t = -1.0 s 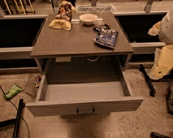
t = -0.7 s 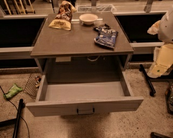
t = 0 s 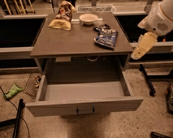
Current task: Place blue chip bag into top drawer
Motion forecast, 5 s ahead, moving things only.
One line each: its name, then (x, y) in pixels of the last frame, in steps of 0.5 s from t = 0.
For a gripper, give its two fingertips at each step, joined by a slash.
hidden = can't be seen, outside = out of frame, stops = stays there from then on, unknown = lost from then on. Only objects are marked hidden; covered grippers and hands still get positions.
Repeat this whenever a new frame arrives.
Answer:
blue chip bag: (106, 38) (106, 38) (106, 38) (106, 38) (106, 38) (105, 38) (103, 37) (102, 32) (98, 31) (97, 36) (99, 46)
robot gripper with yellow fingers: (134, 57)/(136, 54) (121, 51)/(123, 48) (110, 47)/(113, 45) (104, 47)/(107, 44) (103, 47)/(105, 43) (102, 46)/(104, 43) (104, 44)/(104, 42) (105, 38)/(105, 36) (103, 37)/(103, 35) (103, 43)/(103, 40) (105, 52)/(105, 50)

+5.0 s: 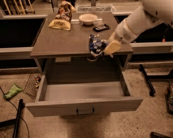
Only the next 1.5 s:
blue chip bag: (99, 46) (105, 66) (108, 77) (109, 81)
robot gripper with yellow fingers: (105, 52)/(105, 50) (111, 71)/(110, 69) (114, 81)/(113, 79) (115, 85)/(114, 83)

